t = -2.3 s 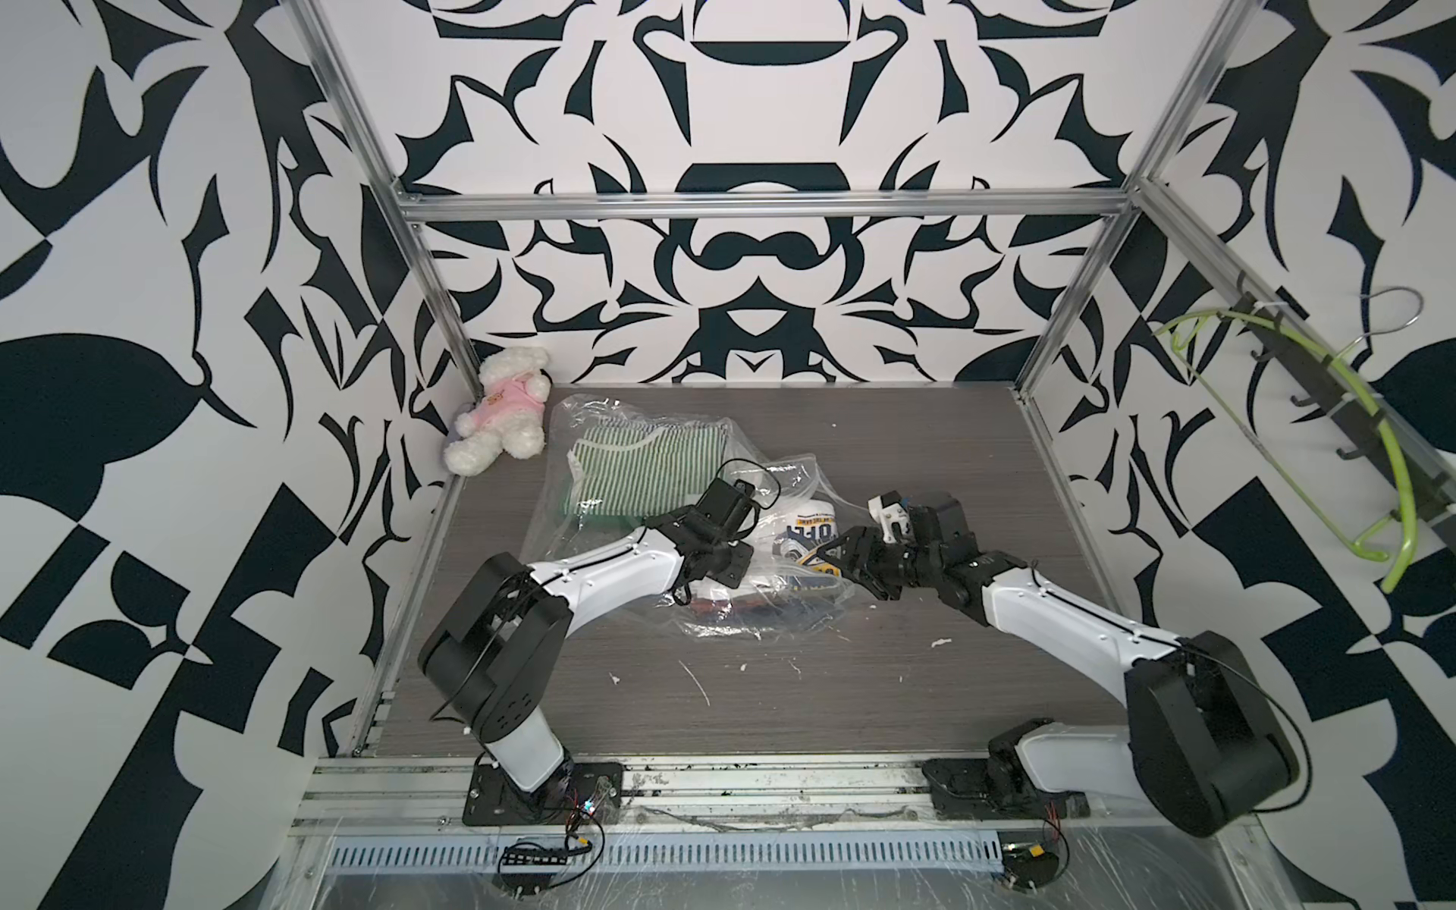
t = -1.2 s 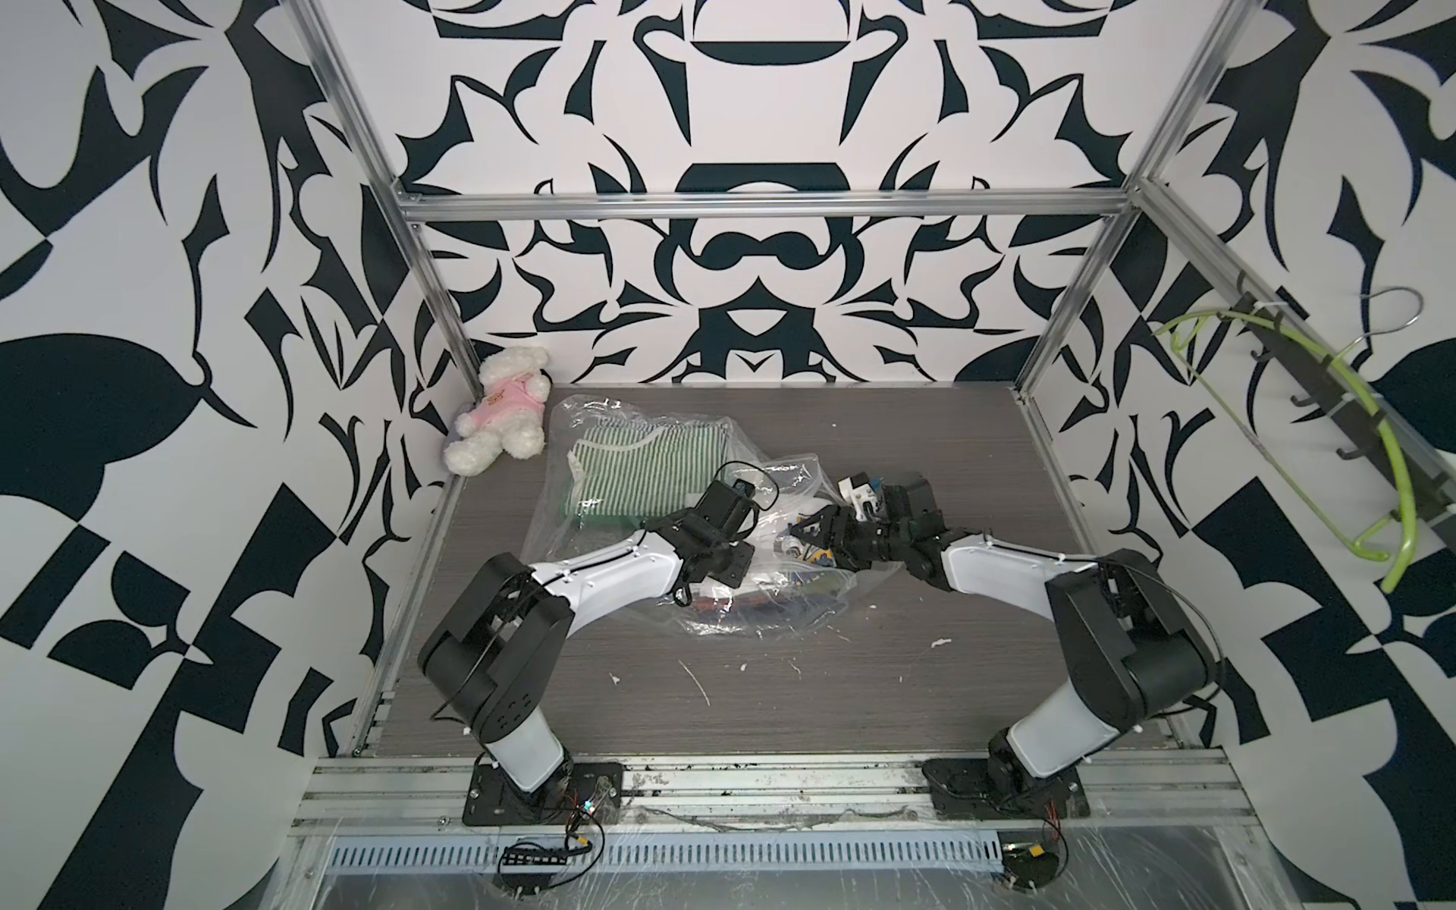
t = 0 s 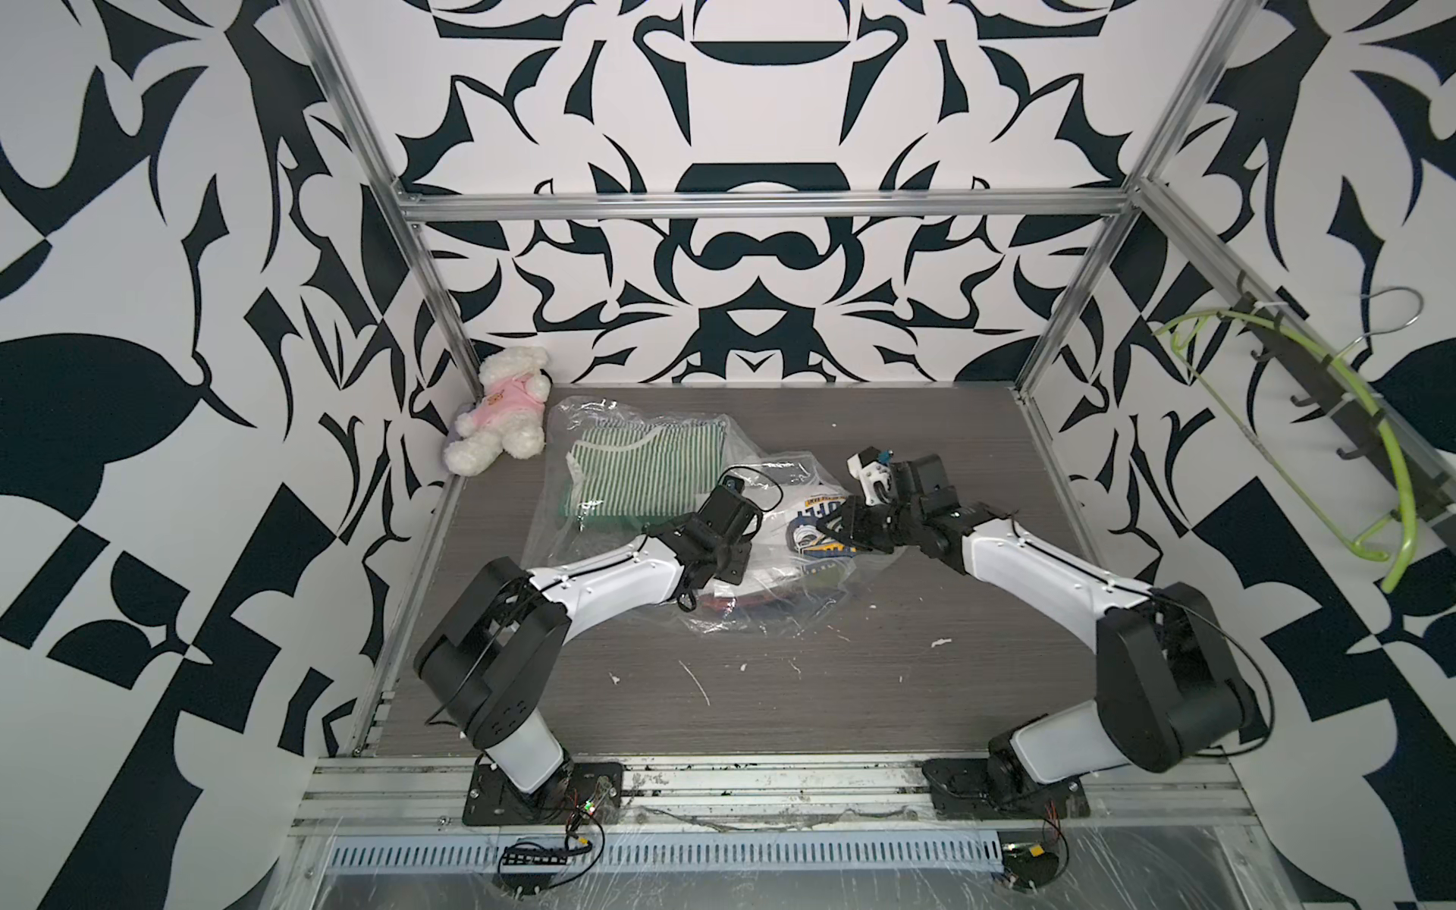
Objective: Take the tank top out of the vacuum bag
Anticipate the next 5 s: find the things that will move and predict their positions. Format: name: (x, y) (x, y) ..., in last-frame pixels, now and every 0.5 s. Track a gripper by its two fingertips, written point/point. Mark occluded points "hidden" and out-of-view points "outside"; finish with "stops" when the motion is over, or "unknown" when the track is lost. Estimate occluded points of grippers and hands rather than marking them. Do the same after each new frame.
clear plastic vacuum bag: (687, 514) (685, 514) (683, 514) (669, 514) (652, 514) stops
white printed tank top: (783, 539) (804, 533) (825, 527) (867, 532) (899, 548) (920, 578) (933, 595) (942, 596) (935, 587) (894, 523) (894, 524)
olive green tank top: hidden hidden (767, 553) (762, 553) (756, 554) (745, 556) stops
red garment: (767, 569) (768, 570) (769, 571) (762, 571) (752, 571) (740, 572) stops
left gripper: (751, 535)/(755, 541) (740, 534)/(744, 540) (729, 533)/(733, 539) (708, 530)/(712, 537) (682, 530)/(687, 537) (660, 530)/(664, 537) stops
right gripper: (817, 523)/(819, 530) (846, 515)/(848, 522) (875, 507)/(877, 514) (920, 508)/(923, 515) (950, 526)/(954, 532) (966, 544)/(970, 551) (956, 551)/(965, 559) (929, 551)/(948, 561) (896, 552)/(924, 569) (865, 495)/(895, 517) (902, 515)/(926, 535)

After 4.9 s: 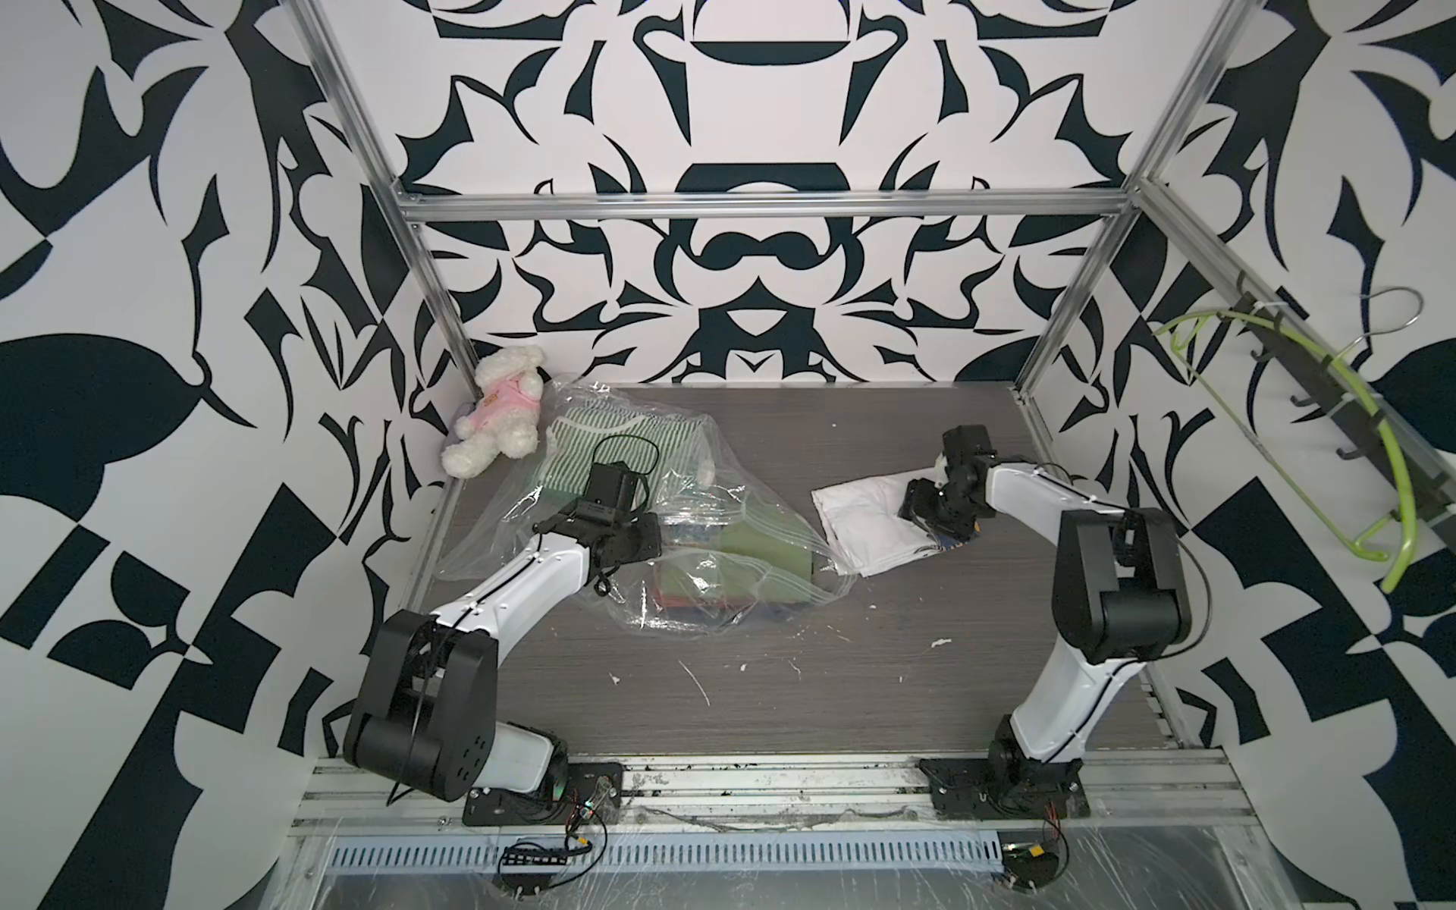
white printed tank top: (892, 521) (901, 535) (904, 525) (915, 480) (910, 450) stops
left gripper: (658, 526)/(662, 532) (660, 526)/(664, 532) (670, 523)/(674, 530) (676, 520)/(680, 527) (688, 519)/(692, 526) (704, 530)/(708, 537) (711, 536)/(715, 543) stops
right gripper: (901, 510)/(926, 530) (905, 535)/(928, 553) (881, 524)/(917, 531) (893, 477)/(927, 481) (880, 466)/(913, 472) (835, 520)/(861, 535) (807, 542)/(831, 562) (790, 544)/(816, 565) (773, 546)/(801, 569) stops

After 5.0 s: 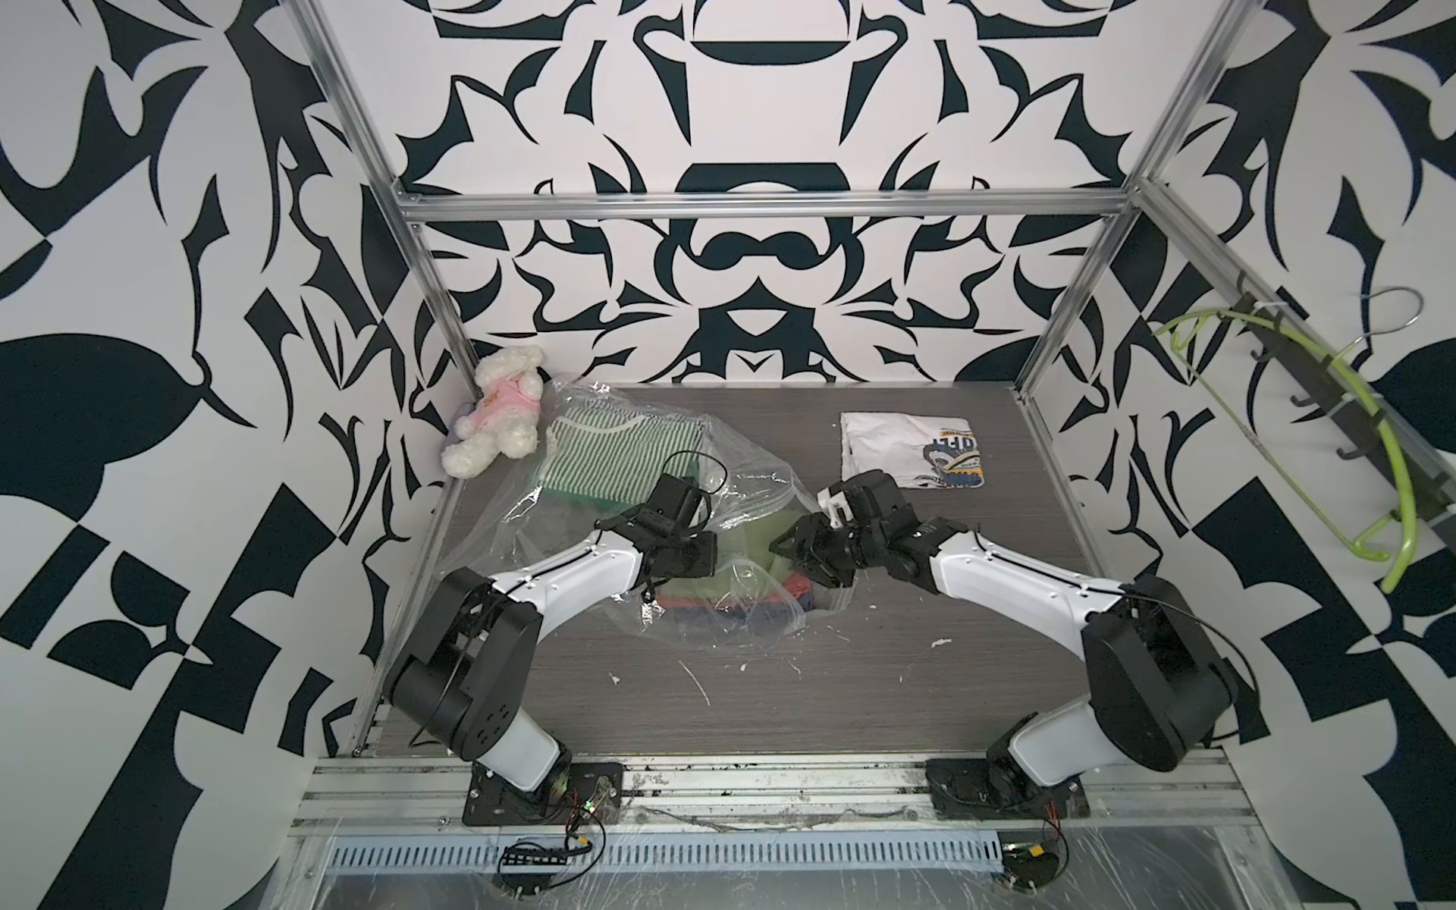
olive green tank top: (737, 557) (737, 557) (737, 557) (737, 557) (739, 557) (739, 557) (741, 557) (750, 556) (769, 557) stops
red garment: (735, 573) (735, 573) (735, 573) (735, 573) (735, 573) (735, 573) (737, 573) (745, 573) (762, 573) (778, 576) (785, 573)
left gripper: (714, 541)/(719, 548) (714, 541)/(719, 548) (714, 541)/(719, 548) (714, 541)/(719, 548) (714, 541)/(719, 548) (714, 541)/(719, 548) (713, 541)/(718, 548) (711, 541)/(716, 548) (707, 541)/(712, 548) (730, 541)/(735, 548) (753, 544)/(758, 551)
right gripper: (771, 546)/(798, 569) (776, 560)/(808, 589) (778, 555)/(805, 580) (773, 548)/(801, 573) (792, 555)/(814, 578) (798, 570)/(806, 578) (802, 564)/(809, 571) (812, 556)/(818, 563) (837, 551)/(842, 560) (840, 562)/(844, 569) (798, 548)/(810, 560)

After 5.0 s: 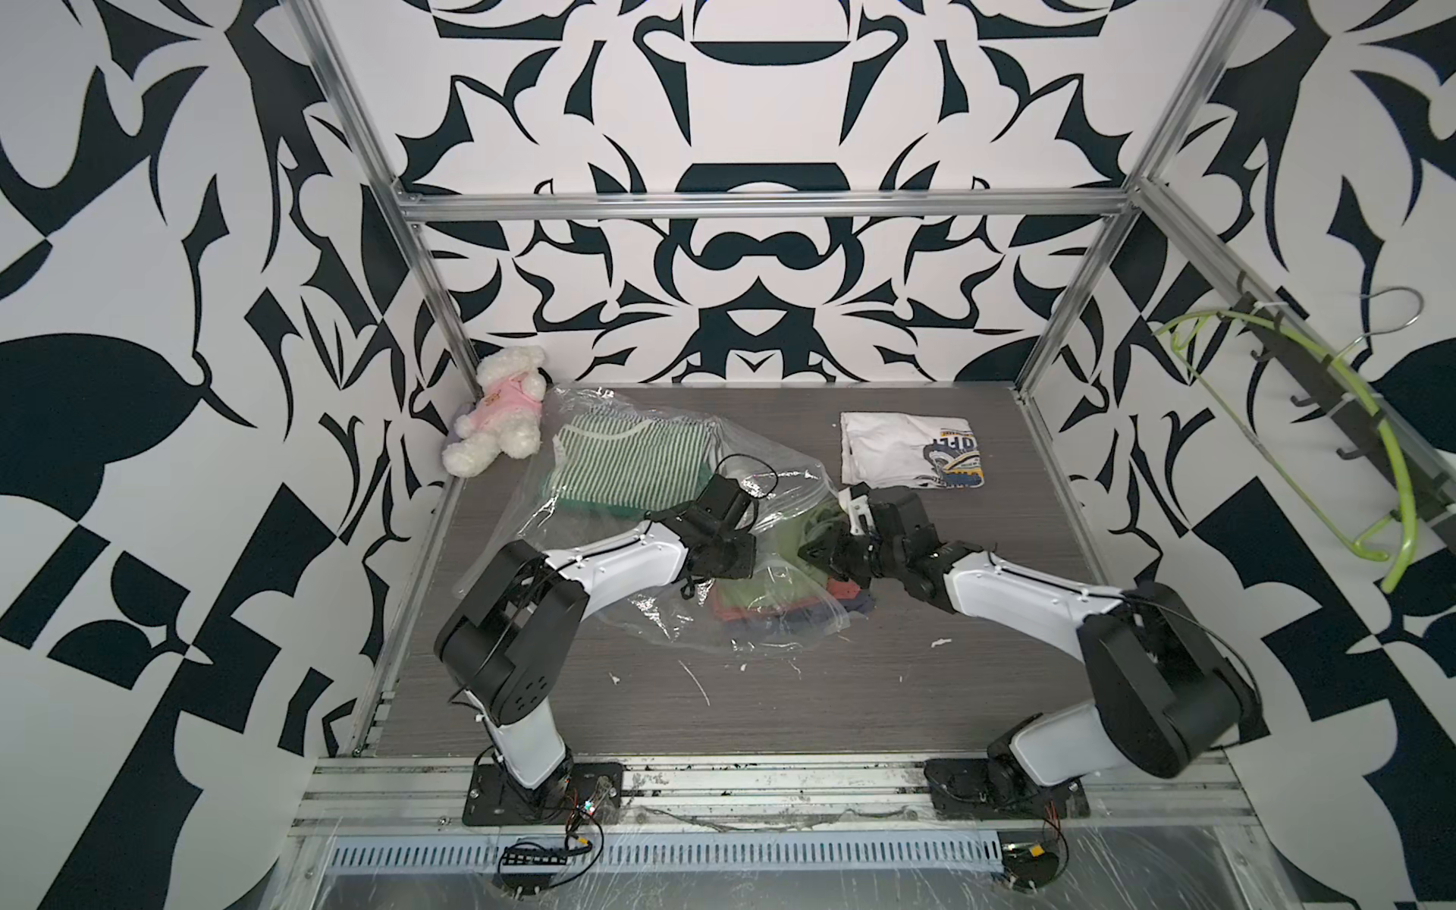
olive green tank top: (780, 560) (787, 557) (792, 555) (789, 557) (792, 555) (795, 553) (810, 550) (846, 549) (887, 555) (931, 572) (974, 589)
left gripper: (753, 544)/(758, 551) (760, 544)/(764, 551) (760, 544)/(764, 551) (760, 544)/(764, 551) (760, 544)/(764, 551) (758, 544)/(763, 551) (751, 544)/(756, 551) (735, 544)/(740, 551) (721, 544)/(725, 551) (711, 544)/(715, 551) (701, 544)/(705, 551)
right gripper: (798, 548)/(810, 560) (796, 539)/(824, 562) (821, 548)/(851, 580) (808, 519)/(835, 539) (811, 526)/(836, 543) (823, 531)/(830, 541) (841, 529)/(846, 539) (878, 527)/(883, 537) (926, 528)/(932, 539) (963, 536)/(971, 546) (999, 544)/(1010, 553)

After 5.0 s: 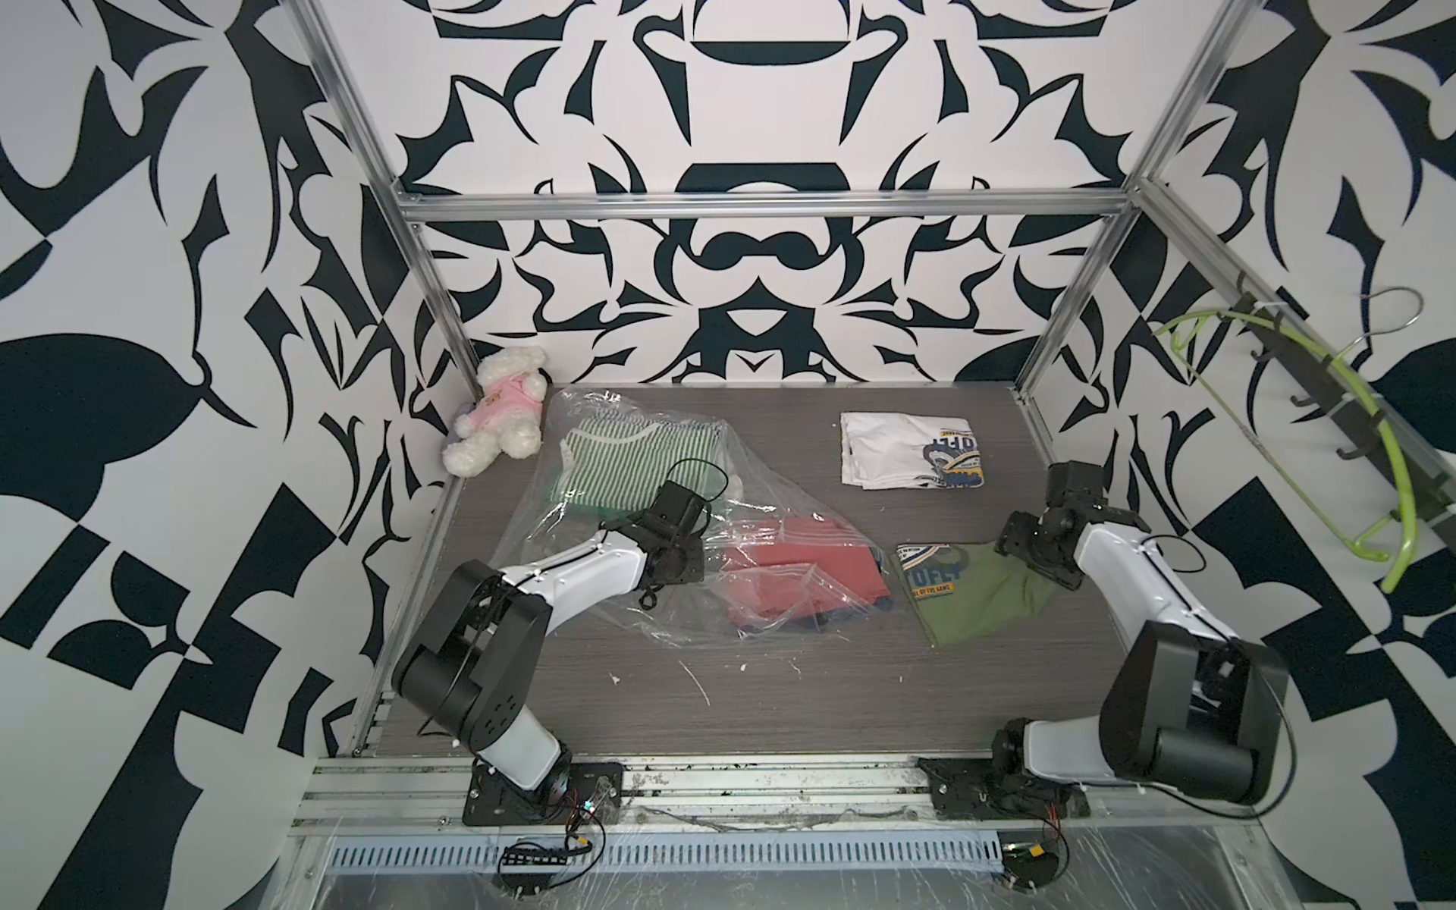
olive green tank top: (974, 589) (984, 591) (983, 592) (978, 603) (976, 603) (973, 570) (970, 557) (953, 534) (943, 524) stops
left gripper: (701, 544)/(705, 551) (701, 544)/(705, 551) (701, 544)/(705, 551) (701, 544)/(705, 551) (701, 544)/(705, 551) (701, 544)/(705, 551) (701, 540)/(705, 547) (704, 530)/(709, 537) (714, 521)/(719, 527) (751, 528)/(756, 535) (760, 532)/(764, 539)
right gripper: (999, 544)/(1010, 553) (965, 565)/(984, 582) (913, 605)/(934, 623) (894, 566)/(919, 585) (976, 546)/(1001, 578) (973, 507)/(993, 537) (961, 524)/(983, 550) (921, 544)/(948, 565) (905, 528)/(932, 552) (865, 556)/(892, 577) (850, 562)/(877, 583)

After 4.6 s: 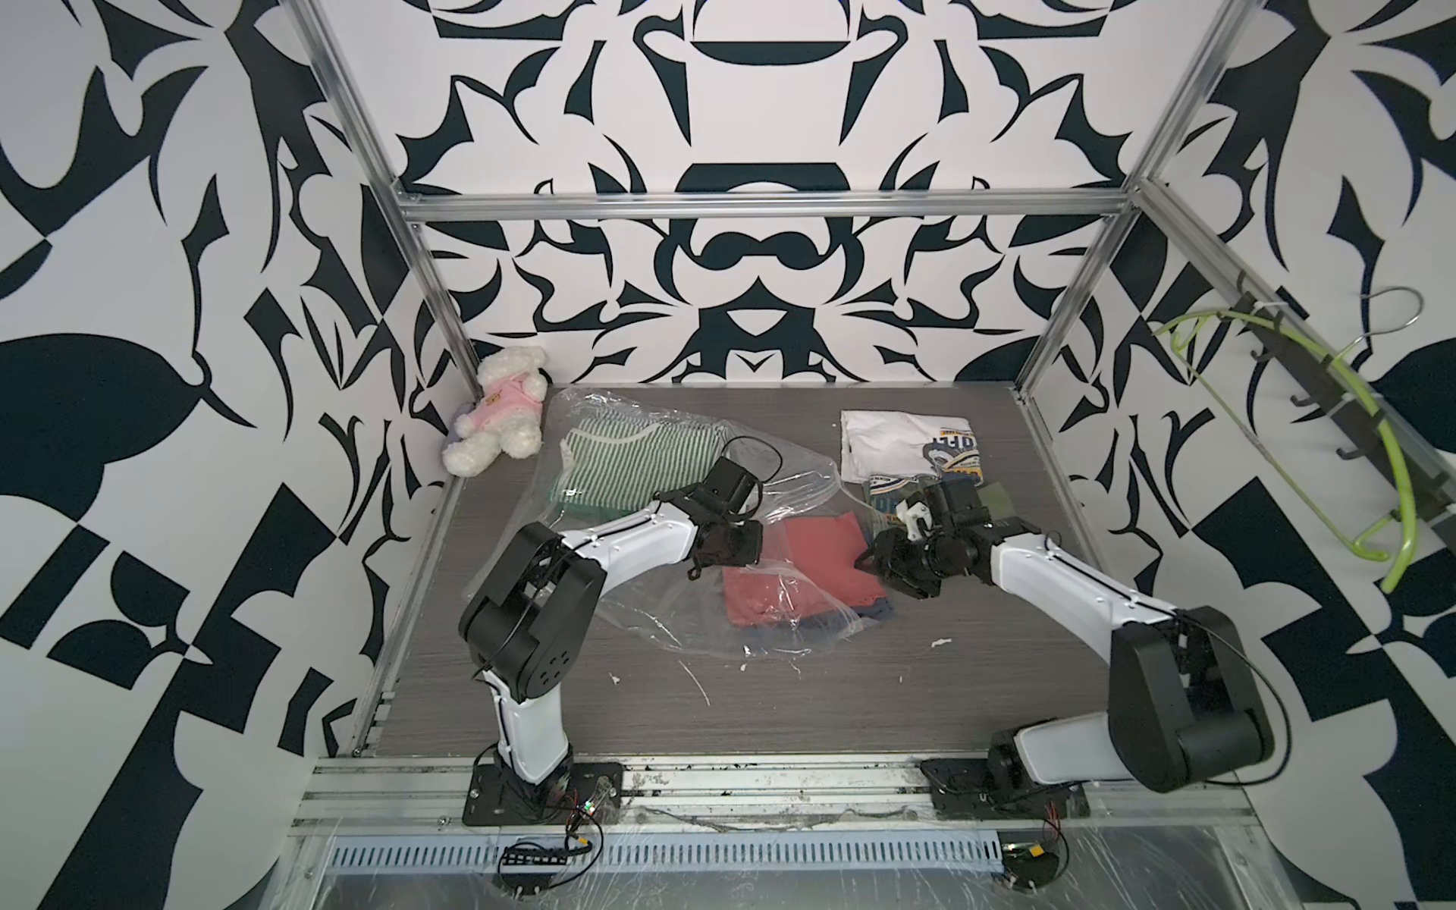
right gripper: (855, 564)/(883, 585) (849, 562)/(876, 582) (842, 560)/(869, 580) (845, 564)/(873, 586) (845, 567)/(875, 590) (840, 569)/(873, 592) (836, 571)/(872, 593) (834, 563)/(865, 584) (832, 553)/(858, 572) (830, 544)/(851, 560) (819, 538)/(844, 556)

